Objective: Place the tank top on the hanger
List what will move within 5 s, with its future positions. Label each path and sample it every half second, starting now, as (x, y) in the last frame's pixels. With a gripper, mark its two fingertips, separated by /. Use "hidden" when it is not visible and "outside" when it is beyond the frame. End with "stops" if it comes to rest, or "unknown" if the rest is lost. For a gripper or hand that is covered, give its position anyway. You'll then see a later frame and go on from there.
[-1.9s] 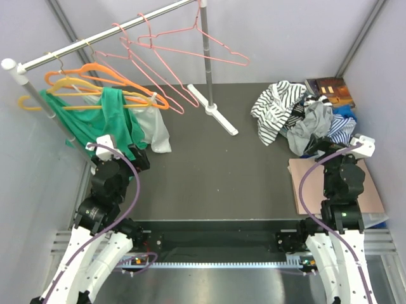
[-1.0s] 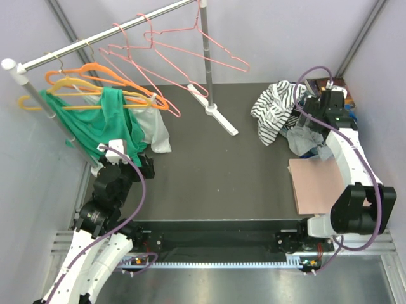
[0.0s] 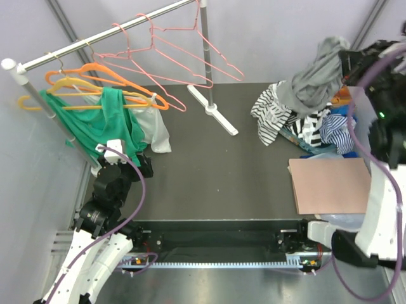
grey tank top: (313, 80) (278, 117) (252, 160) (235, 187) (236, 187) (238, 184) (231, 192) (229, 190) (228, 189) (229, 185) (230, 174)
robot's left gripper: (125, 160)/(149, 157) (133, 160)/(155, 159) (151, 167)/(169, 166) (185, 181)/(201, 182) (198, 181)/(215, 182) (180, 168)/(200, 169) (160, 181)/(180, 181) (161, 180)/(182, 177) (157, 174)/(176, 170) (165, 172)/(170, 171) (168, 137)/(168, 137)
robot's right gripper: (341, 50)/(341, 51) (279, 94)/(279, 94) (205, 177)/(220, 170) (247, 162)/(261, 163) (253, 178)/(254, 178) (238, 141)/(238, 141) (168, 172)/(180, 165) (209, 176)/(224, 171) (213, 182)/(228, 178) (221, 176)/(223, 176) (237, 145)/(237, 145)

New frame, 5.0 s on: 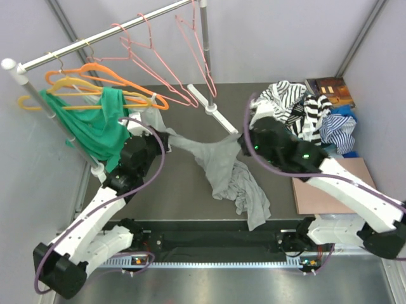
grey tank top: (230, 173) (238, 133) (242, 119) (246, 128) (230, 167) stops
pink wire hanger: (196, 46) (197, 46) (197, 46) (198, 46) (197, 47) (197, 47) (197, 46) (197, 46) (197, 43) (196, 35) (211, 46)
robot's left gripper: (167, 133)/(167, 133) (191, 85)/(191, 85) outside (208, 84)/(208, 84) (194, 173)/(200, 177) (173, 159)/(195, 164) (168, 162)/(190, 168) (166, 162)/(188, 168) stops
robot's right gripper: (240, 140)/(240, 140) (283, 71)/(283, 71) (307, 13)/(308, 13) (297, 83)/(298, 82) (250, 161)/(259, 160) (238, 143)/(260, 137) (213, 94)/(237, 84) (210, 75)/(229, 66) (214, 75)/(215, 75) (215, 69)/(215, 69) (230, 83)/(231, 83)

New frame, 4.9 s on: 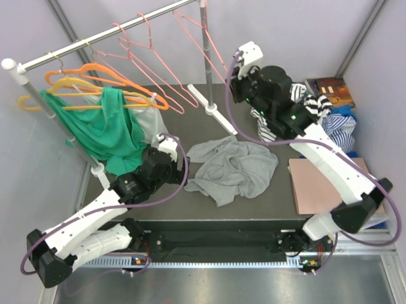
pink wire hanger: (206, 39) (239, 95) (258, 132) (258, 137) (256, 142) (254, 144) (254, 144) (254, 144) (254, 144) (254, 144) (251, 147)
robot's left gripper: (166, 165)/(188, 171) (170, 176)/(190, 179) (174, 185)/(187, 184) (179, 184)/(190, 183) (178, 182)/(190, 179) (190, 176)/(190, 176) (214, 147)/(214, 147) (186, 153)/(203, 153) (203, 167)/(213, 166) (210, 163)/(218, 162) (214, 161)/(215, 161)
robot's right gripper: (227, 79)/(227, 79) (259, 134)/(260, 134) (273, 164)/(273, 164) (273, 168)/(273, 168) (271, 172)/(271, 172) stops

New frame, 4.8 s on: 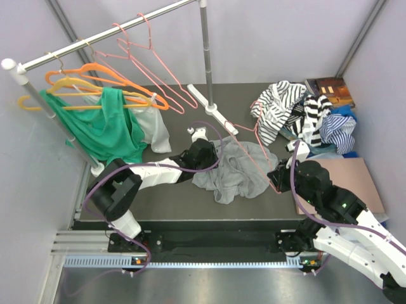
pink wire hanger: (254, 144) (246, 150) (235, 157) (231, 162) (226, 163) (222, 161) (220, 160) (217, 161) (215, 162) (213, 164) (205, 167)
robot's left gripper: (210, 161)/(218, 160) (199, 149)/(199, 149) (192, 140)/(192, 140) (183, 140)/(183, 140) (188, 144)/(188, 144) (186, 148)/(190, 149) (169, 143)/(184, 146) (192, 142)/(206, 151) (203, 137)/(219, 145) (215, 141)/(218, 143) (214, 147)/(214, 147)
robot's right gripper: (269, 173)/(269, 173) (269, 175)/(269, 175) (259, 182)/(259, 182) (257, 186)/(258, 186) (252, 188)/(252, 188) (247, 185)/(247, 185) (247, 185)/(247, 184) (242, 183)/(242, 183) (241, 184)/(241, 184) (239, 184)/(239, 184) (235, 188)/(246, 179)

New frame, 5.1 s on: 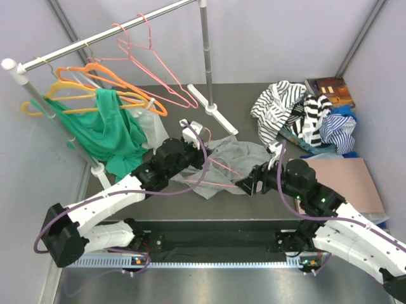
grey tank top: (226, 168) (224, 169) (223, 170) (223, 170) (223, 170) (222, 171) (220, 173) (221, 172) (225, 168) (229, 167) (228, 167)
pink wire hanger: (202, 168) (198, 173) (195, 175) (195, 175) (197, 178) (198, 184) (198, 187) (194, 184) (192, 172) (192, 161) (196, 169)
robot's left gripper: (210, 150)/(211, 150) (203, 156)/(203, 156) (203, 159)/(203, 160) (202, 161)/(202, 161) (202, 162)/(203, 163) (205, 171)/(205, 171) (205, 174)/(205, 175) (202, 171)/(202, 172) (195, 150)/(195, 151) (193, 143)/(194, 144) (201, 152)/(201, 152)
robot's right gripper: (236, 182)/(249, 174) (221, 166)/(235, 158) (211, 172)/(223, 164) (210, 175)/(221, 166) (229, 166)/(242, 154) (223, 171)/(236, 162) (211, 176)/(218, 169) (227, 161)/(227, 161) (257, 165)/(258, 165) (262, 167)/(262, 166) (264, 159)/(265, 159)

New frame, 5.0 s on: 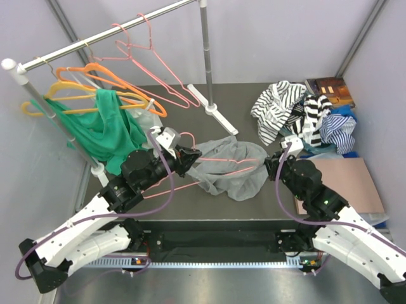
pink wire hanger: (197, 170) (195, 171) (196, 174) (197, 177) (201, 173) (205, 174) (206, 178) (203, 181) (202, 182) stops
robot's left gripper: (200, 152)/(201, 152) (197, 154)/(198, 154) (200, 157)/(200, 157) (202, 160)/(202, 160) (205, 155)/(205, 156) (210, 157)/(210, 157) (210, 160)/(211, 161) (210, 165)/(211, 166) (210, 168)/(211, 169) stops
robot's right gripper: (264, 158)/(265, 158) (265, 154)/(265, 154) (259, 154)/(259, 154) (256, 154)/(257, 153) (247, 161)/(247, 161) (240, 166)/(243, 163) (242, 170)/(254, 156) (238, 177)/(248, 162) (226, 193)/(229, 185) (231, 194)/(234, 188) (233, 193)/(234, 191)

